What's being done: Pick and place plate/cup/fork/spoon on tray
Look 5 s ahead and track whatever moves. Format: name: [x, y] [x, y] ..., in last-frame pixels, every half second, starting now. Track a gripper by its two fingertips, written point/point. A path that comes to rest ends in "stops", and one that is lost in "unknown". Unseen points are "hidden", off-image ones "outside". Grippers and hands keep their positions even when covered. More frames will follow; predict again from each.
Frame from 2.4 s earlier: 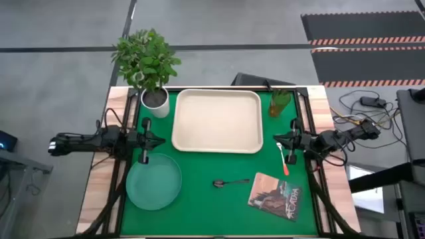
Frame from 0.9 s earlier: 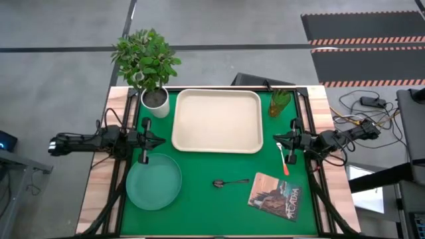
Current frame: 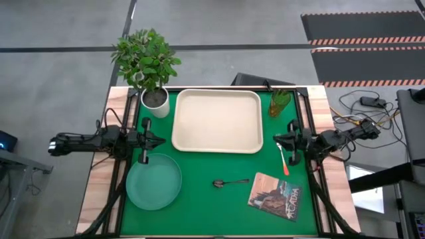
amber translucent cup: [279, 104] [279, 104] [279, 104] [279, 104] [279, 104] [279, 104] [279, 104] [279, 104] [279, 104] [280, 101] [272, 89]
robot's left gripper: [165, 141]/[165, 141] [156, 135]/[156, 135] [149, 131]/[149, 131] [139, 115]/[139, 115] stops
robot's right gripper: [271, 139]/[271, 139] [271, 138]/[271, 138] [275, 126]/[275, 126] [278, 116]/[278, 116] [273, 108]/[273, 108] [271, 97]/[271, 97] [274, 90]/[274, 90] [268, 96]/[274, 93] [268, 101]/[273, 99] [272, 99]/[272, 99] [261, 89]/[261, 89]

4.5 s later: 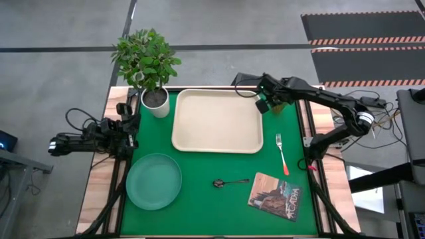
amber translucent cup: [280, 101] [272, 89] [250, 94] [243, 97] [240, 99] stops
robot's left gripper: [140, 116]/[140, 116] [140, 116]/[140, 116] [140, 116]/[140, 116] [140, 116]/[140, 116] [140, 116]/[140, 116] [140, 116]/[140, 116] [155, 123]/[155, 123] [176, 134]/[176, 134] [199, 158]/[199, 158] [194, 179]/[194, 179] [178, 206]/[178, 206]
robot's right gripper: [272, 99]/[272, 99] [261, 89]/[261, 89] [240, 96]/[240, 96] [236, 98]/[236, 98] [234, 98]/[236, 96] [237, 96]/[241, 92] [248, 121]/[250, 116] [256, 134]/[257, 129] [263, 136]/[263, 131] stops

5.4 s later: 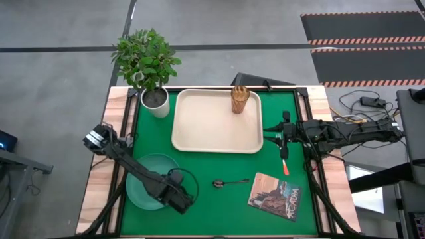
teal plate: [154, 181] [154, 182] [157, 180] [173, 172] [186, 159] [192, 139] [198, 119] [201, 117] [202, 119] stops
robot's left gripper: [176, 199]/[176, 199] [174, 197]/[179, 200] [177, 198]/[178, 198] [180, 201]/[180, 201] [199, 180]/[199, 180] [211, 146]/[211, 146] [213, 133]/[213, 133] [214, 135]/[214, 135] [215, 135]/[215, 135] [213, 133]/[216, 136] [210, 129]/[213, 132]

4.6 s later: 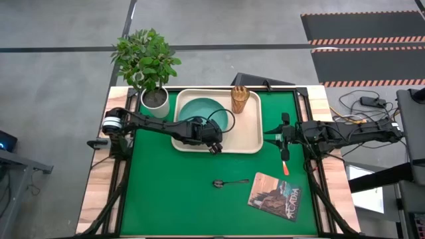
fork with orange handle: [282, 155] [282, 155] [282, 155] [282, 155] [282, 155] [282, 155] [282, 155] [282, 155] [270, 151] [256, 139] [253, 130]
robot's left gripper: [213, 132]/[216, 135] [207, 130]/[210, 133] [205, 131]/[207, 133] [218, 125]/[220, 129] [213, 125]/[215, 130] [202, 121]/[203, 126] [199, 120]/[200, 125] [199, 121]/[200, 126] [193, 126]/[194, 131] [189, 131]/[190, 136] [182, 135]/[183, 140]
robot's right gripper: [264, 139]/[264, 134] [264, 139]/[264, 134] [264, 139]/[264, 134] [262, 143]/[263, 139] [262, 159]/[263, 158] [280, 151]/[282, 150] [276, 153]/[281, 150] [278, 152]/[278, 152] [270, 148]/[270, 148] [252, 134]/[252, 134] [251, 125]/[251, 125]

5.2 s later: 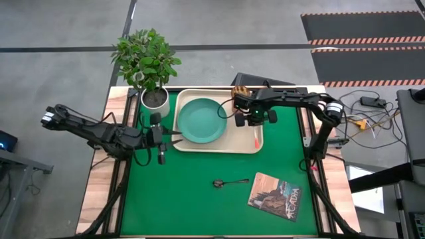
dark metal spoon: [230, 183] [230, 183] [230, 183] [230, 183] [230, 183] [230, 183] [230, 183] [230, 183] [230, 182] [230, 165] [240, 142]
robot's right gripper: [253, 125]/[253, 125] [250, 125]/[250, 125] [251, 128]/[251, 128] [251, 126]/[252, 126] [248, 126]/[252, 125] [239, 150]/[241, 147] [228, 180]/[228, 176] [228, 187]/[228, 181] [228, 184]/[228, 184] [227, 167]/[227, 167] [238, 138]/[238, 138]

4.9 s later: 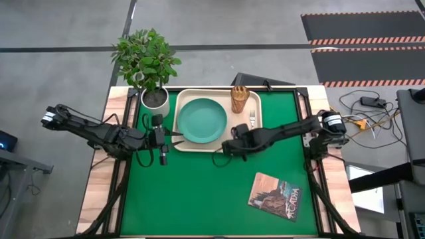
dark metal spoon: [239, 143] [242, 135] [240, 131] stops
robot's right gripper: [238, 142]/[238, 142] [241, 133]/[241, 133] [239, 129]/[239, 129] [242, 129]/[242, 129] [241, 128]/[243, 129] [240, 128]/[244, 128] [243, 125]/[244, 125] [243, 121]/[243, 121] [244, 122]/[244, 122] [241, 123]/[241, 123] [245, 121]/[245, 121]

